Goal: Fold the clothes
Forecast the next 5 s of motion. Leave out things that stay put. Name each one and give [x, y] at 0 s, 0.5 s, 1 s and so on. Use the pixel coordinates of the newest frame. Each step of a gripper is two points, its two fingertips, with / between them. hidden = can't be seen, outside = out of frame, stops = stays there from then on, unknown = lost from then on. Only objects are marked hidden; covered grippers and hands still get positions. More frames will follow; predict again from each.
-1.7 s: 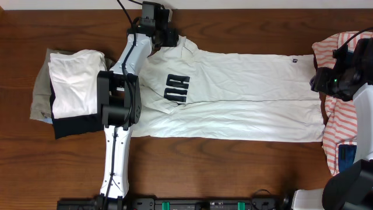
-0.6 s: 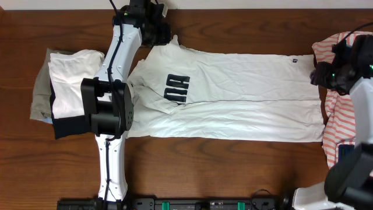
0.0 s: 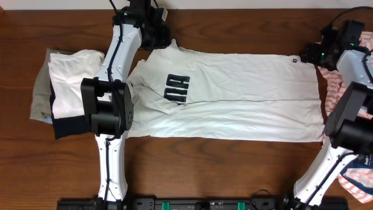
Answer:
white T-shirt with black print: [224, 96] [224, 96] [224, 96] [224, 96] [224, 96] [224, 96] [224, 95] [224, 100] [225, 106] [225, 110] [225, 113]
robot's left gripper: [168, 42]/[169, 42] [168, 42]/[169, 42] [168, 42]/[169, 42] [168, 42]/[169, 42] [168, 42]/[169, 42] [164, 38]/[164, 38] [162, 42]/[162, 42] [149, 55]/[149, 55] [151, 69]/[152, 69] [154, 77]/[155, 77] [165, 94]/[165, 94]
robot's right gripper: [299, 54]/[315, 59] [297, 56]/[312, 60] [299, 54]/[315, 58] [301, 54]/[314, 57] [307, 57]/[307, 57] [317, 56]/[317, 56] [324, 58]/[324, 58] [325, 69]/[325, 69] [324, 81]/[324, 81] [325, 88]/[325, 88] [330, 93]/[330, 93]

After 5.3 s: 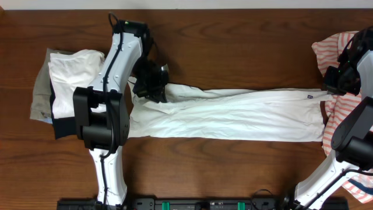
robot's left gripper: [165, 104]/[165, 104] [166, 110]/[166, 109] [178, 118]/[178, 118] [177, 128]/[177, 128] [169, 114]/[170, 114] [154, 101]/[154, 101] [153, 99]/[153, 99] [144, 106]/[157, 104] [144, 107]/[157, 104] [142, 84]/[156, 82] [151, 72]/[165, 71]
robot's right gripper: [331, 93]/[331, 93] [331, 93]/[331, 93] [331, 92]/[331, 92] [331, 92]/[331, 92] [331, 92]/[331, 92] [331, 92]/[331, 92] [331, 92]/[331, 92] [331, 92]/[331, 92] [330, 99]/[333, 100] [320, 91]/[322, 92] [311, 98]/[317, 100]

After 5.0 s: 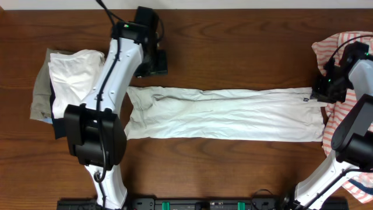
robot's left gripper: [151, 72]/[165, 71] [155, 73]/[170, 73] [153, 93]/[167, 93] [149, 96]/[166, 96] [151, 104]/[168, 104] [161, 110]/[162, 110] [151, 104]/[152, 104] [153, 105]/[153, 105] [151, 109]/[151, 109] [147, 108]/[147, 108] [142, 108]/[143, 108]
robot's right gripper: [311, 98]/[317, 100] [311, 97]/[321, 100] [315, 98]/[327, 102] [319, 100]/[332, 104] [318, 100]/[332, 105] [319, 101]/[331, 105] [319, 100]/[332, 105] [309, 95]/[321, 100] [314, 97]/[314, 97] [312, 100]/[312, 100] [315, 99]/[315, 99]

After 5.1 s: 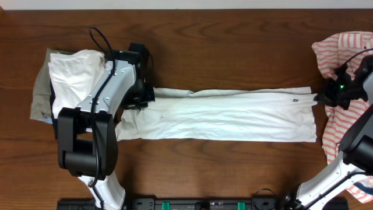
robot's left gripper: [142, 108]/[142, 108] [141, 108]/[142, 108] [141, 109]/[141, 109] [130, 113]/[149, 110] [141, 79]/[154, 76] [176, 84]/[183, 83] [190, 105]/[197, 105] [187, 112]/[195, 112] [178, 110]/[192, 111] stops
robot's right gripper: [316, 99]/[316, 99] [313, 103]/[314, 104] [314, 107]/[316, 107] [311, 97]/[312, 98] [302, 87]/[302, 87] [294, 98]/[295, 98] [292, 103]/[293, 103] [293, 103]/[293, 103] [294, 104]/[295, 104] [302, 89]/[314, 94] [302, 102]/[316, 110]

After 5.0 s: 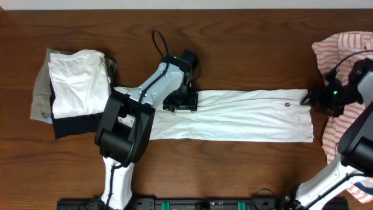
white T-shirt with black print: [216, 115] [215, 115] [215, 115] [219, 112] [223, 111] [226, 111] stops
robot's left gripper: [175, 109]/[193, 111] [175, 109]/[193, 111] [175, 109]/[193, 111] [175, 105]/[193, 106] [164, 86]/[183, 87] [153, 84]/[172, 83] stops
robot's right gripper: [301, 103]/[316, 111] [299, 107]/[314, 115] [296, 109]/[301, 112] [302, 106]/[302, 106] [346, 87]/[346, 87] [309, 84]/[309, 84] [272, 86]/[274, 86] [252, 98]/[260, 97] [273, 102]/[285, 101] [269, 119]/[281, 120] [266, 119]/[273, 119]

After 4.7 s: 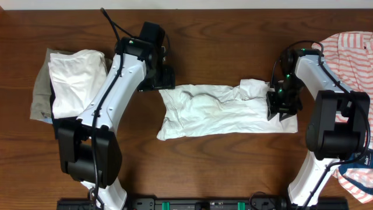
robot's right gripper: [269, 119]/[278, 120] [260, 123]/[268, 123] [274, 119]/[282, 118] [264, 113]/[272, 112] [264, 111]/[265, 110] [249, 122]/[252, 121] [242, 125]/[247, 123] [242, 126]/[248, 123] [241, 119]/[246, 116] [247, 101]/[253, 99] [247, 89]/[253, 88]

